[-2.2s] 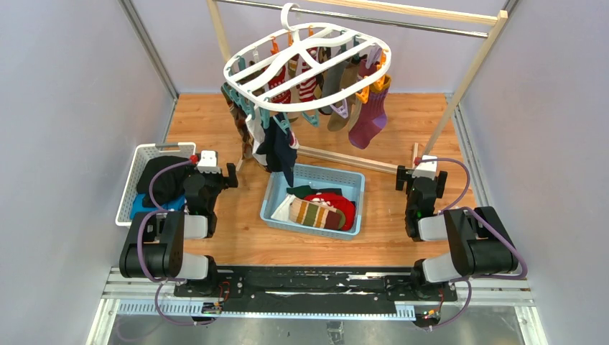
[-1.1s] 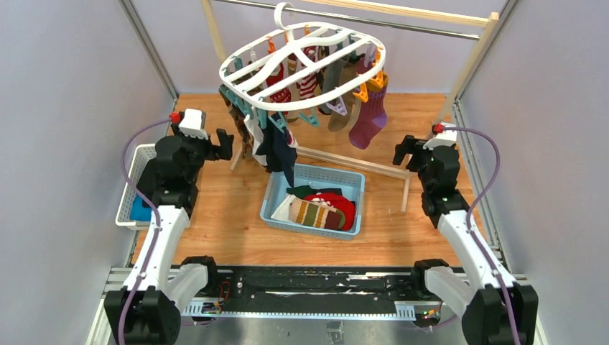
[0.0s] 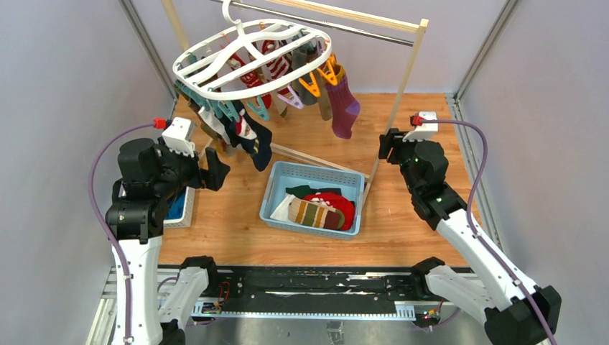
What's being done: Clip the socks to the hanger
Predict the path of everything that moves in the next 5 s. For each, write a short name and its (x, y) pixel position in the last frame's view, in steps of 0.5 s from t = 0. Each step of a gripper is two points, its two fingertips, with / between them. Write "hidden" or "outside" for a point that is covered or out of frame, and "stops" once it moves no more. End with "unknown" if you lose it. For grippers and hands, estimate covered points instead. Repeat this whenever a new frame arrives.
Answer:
white round clip hanger: (253, 60) (273, 62) (282, 63) (282, 63) (282, 63) (282, 63) (282, 63) (282, 63) (283, 63) (288, 62) (289, 61)
wooden rack with metal rail: (298, 101) (321, 99) (330, 98) stops
robot's left gripper: (199, 157)/(229, 165) (199, 157)/(229, 165) (202, 157)/(231, 167) (205, 156)/(234, 168) (205, 155)/(234, 168) (206, 154)/(234, 168) (206, 153)/(235, 168) (206, 153)/(235, 168) (207, 154)/(235, 167) (212, 139)/(236, 150) (230, 120)/(248, 126)
robot's right gripper: (382, 135)/(400, 135) (412, 129)/(416, 129) (408, 126)/(440, 128) (346, 146)/(360, 136) (310, 136)/(318, 124) (299, 117)/(304, 107) (299, 112)/(300, 104) (296, 113)/(297, 108) (295, 116)/(296, 114) (266, 123)/(269, 120) (251, 124)/(254, 121)

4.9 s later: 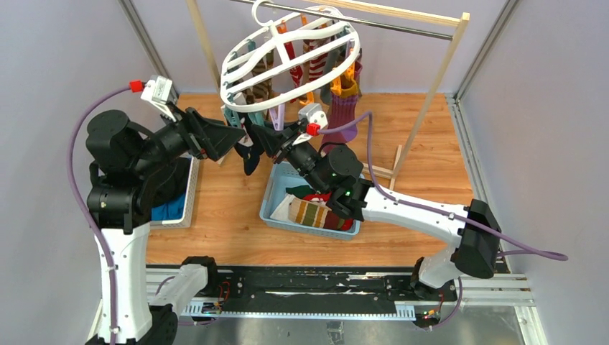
white round clip hanger: (290, 61) (286, 62) (287, 62) (287, 62) (284, 62) (278, 60) stops
beige striped sock with maroon cuff: (315, 214) (315, 214) (315, 214) (315, 214) (315, 214) (315, 214) (315, 214) (315, 214) (312, 210) (306, 201) (302, 195)
robot's left gripper: (224, 122)/(244, 129) (240, 114)/(254, 118) (247, 112)/(258, 114) (248, 109)/(258, 109) (246, 106)/(254, 106) (246, 101)/(248, 101) (244, 102)/(246, 102) stops
robot's right gripper: (253, 124)/(257, 122) (247, 124)/(251, 121) (247, 122)/(251, 119) (245, 121)/(249, 118) (244, 121)/(248, 118) (238, 137)/(256, 123) (282, 168)/(305, 154) (295, 204)/(309, 193) (291, 207)/(300, 196) (298, 206)/(299, 205) (294, 178)/(295, 177)

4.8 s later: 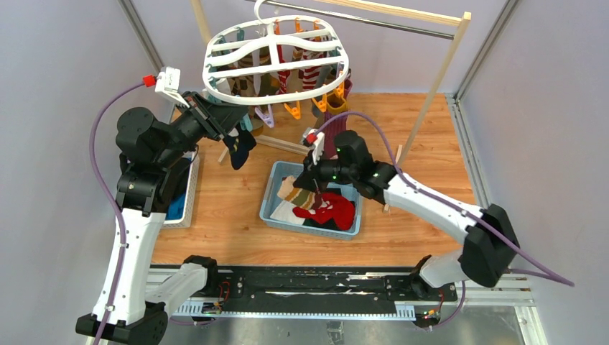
beige striped sock with maroon cuff: (302, 195) (305, 196) (314, 200) (314, 196) (313, 196) (312, 195) (311, 195) (306, 197) (301, 200) (294, 200) (289, 202)
robot's right gripper: (294, 184)/(295, 183) (301, 182)/(302, 182) (297, 179)/(311, 173) (324, 176)/(338, 161) (343, 204)/(347, 183) (335, 214)/(335, 195) (323, 196)/(323, 193) (296, 195)/(296, 195) (265, 215)/(265, 214) (256, 221)/(257, 196) (261, 240)/(256, 215)

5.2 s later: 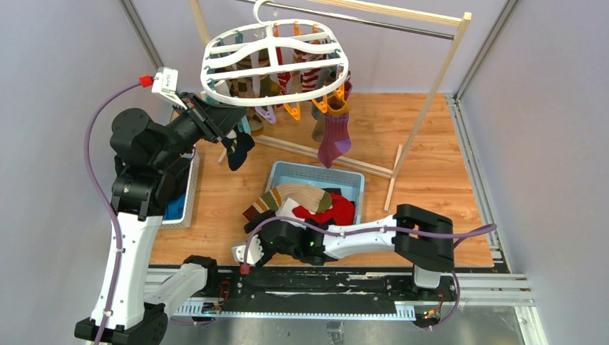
beige striped sock with maroon cuff: (287, 202) (287, 202) (286, 202) (277, 190) (269, 178) (262, 167) (259, 169) (259, 163) (259, 161) (261, 159) (262, 157)
robot's left gripper: (242, 107)/(244, 108) (240, 106)/(243, 107) (240, 106)/(243, 107) (243, 107)/(246, 107) (248, 107)/(250, 108) (251, 108)/(253, 108) (251, 107)/(253, 107) (254, 109)/(255, 110) (255, 110)/(257, 110) (253, 110)/(257, 111) (246, 118)/(256, 124)
robot's right gripper: (260, 236)/(254, 215) (254, 220)/(252, 212) (251, 206)/(251, 205) (265, 171)/(266, 171) (260, 158)/(260, 157) (260, 146)/(260, 146) (260, 142)/(260, 142) (261, 136)/(261, 136) (262, 129)/(262, 129) stops

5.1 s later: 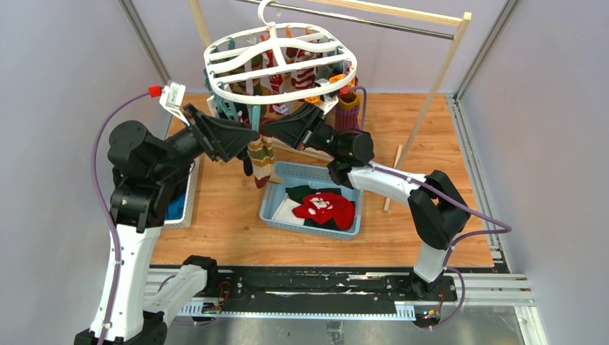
white round clip hanger: (281, 63) (280, 63) (279, 63) (279, 63) (279, 63) (279, 63) (278, 64) (276, 65) (273, 66) (270, 67) (267, 68)
beige striped sock with maroon cuff: (263, 156) (257, 155) (251, 153) (240, 151) (239, 154) (237, 153) (241, 152) (247, 150) (250, 143) (244, 147) (238, 152)
robot's left gripper: (246, 124)/(256, 131) (250, 159)/(261, 165) (250, 160)/(251, 160) (236, 157)/(236, 158) (234, 160)/(235, 160) (232, 159)/(233, 159) (231, 158)/(232, 159) (224, 157)/(228, 158) (205, 152)/(226, 158) (237, 114)/(252, 117) (240, 107)/(250, 108)
robot's right gripper: (263, 125)/(262, 124) (260, 128)/(259, 128) (255, 134)/(254, 132) (273, 148)/(275, 139) (280, 130)/(289, 118) (276, 120)/(282, 112) (274, 117)/(281, 109) (268, 119)/(270, 116) (252, 122)/(255, 119) (241, 125)/(245, 121) (240, 125)/(244, 122)

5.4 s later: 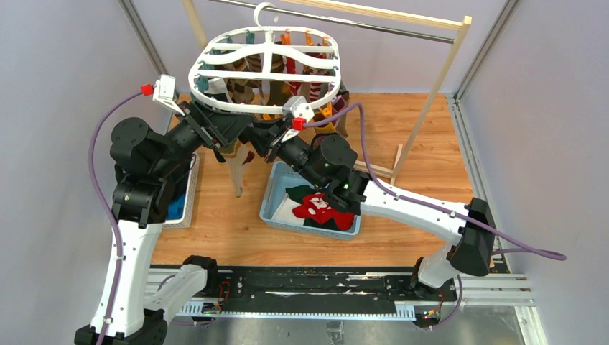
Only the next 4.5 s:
red Christmas sock: (324, 211) (324, 211) (324, 211) (324, 211) (322, 210) (319, 210) (315, 208) (311, 218) (308, 222) (305, 222)
robot's right gripper: (240, 126)/(243, 123) (238, 126)/(242, 122) (233, 146)/(254, 126) (285, 173)/(308, 160) (314, 204)/(330, 197) (321, 201)/(322, 200) (317, 190)/(318, 190) (303, 214)/(305, 213) (284, 225)/(303, 212) (292, 235)/(300, 210)

